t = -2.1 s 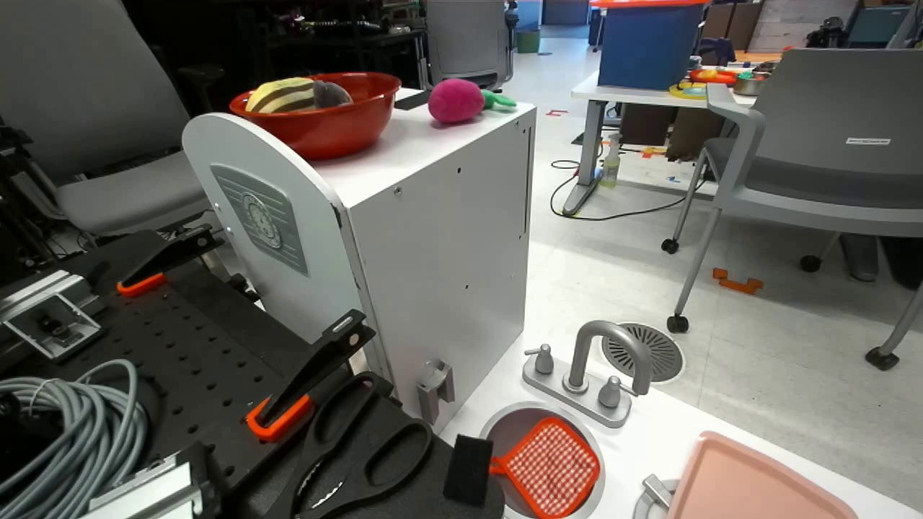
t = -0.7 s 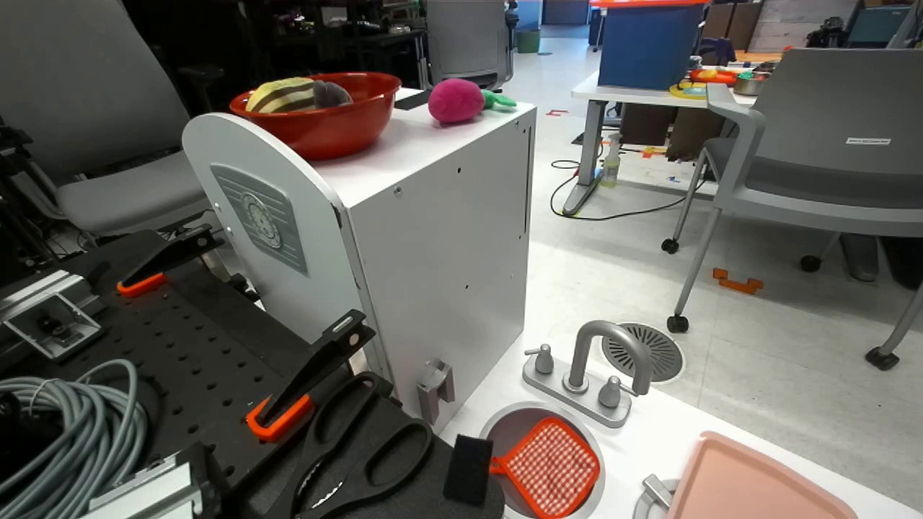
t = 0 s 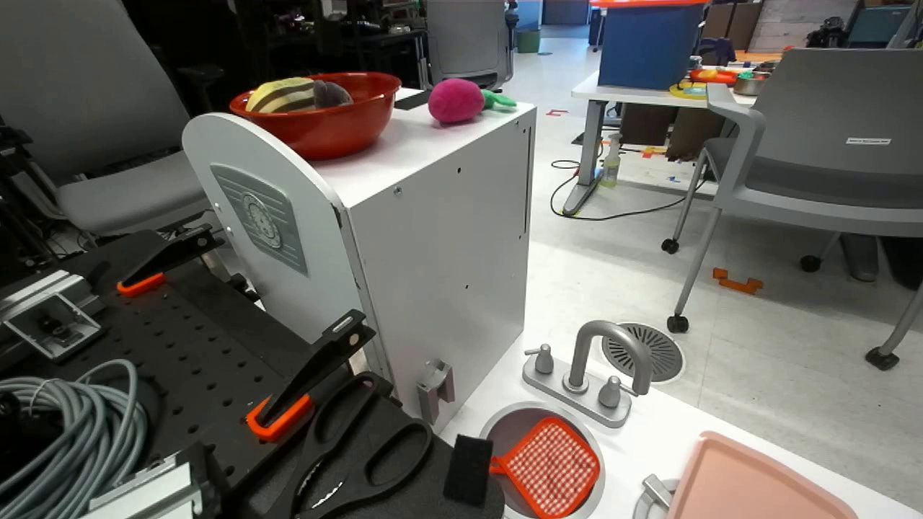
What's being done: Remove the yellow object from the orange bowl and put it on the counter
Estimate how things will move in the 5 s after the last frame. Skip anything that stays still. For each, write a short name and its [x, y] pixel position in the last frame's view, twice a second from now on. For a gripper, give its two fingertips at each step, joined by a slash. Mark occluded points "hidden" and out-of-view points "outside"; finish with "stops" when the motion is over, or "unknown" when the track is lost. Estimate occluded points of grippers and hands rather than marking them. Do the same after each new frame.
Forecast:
black robot gripper: [252, 48]/[336, 50] [256, 52]/[341, 56] [264, 54]/[350, 59] [273, 57]/[359, 62] [269, 69]/[350, 74] [266, 81]/[340, 87] [263, 86]/[334, 92] [260, 86]/[331, 91] [257, 85]/[328, 90] stops

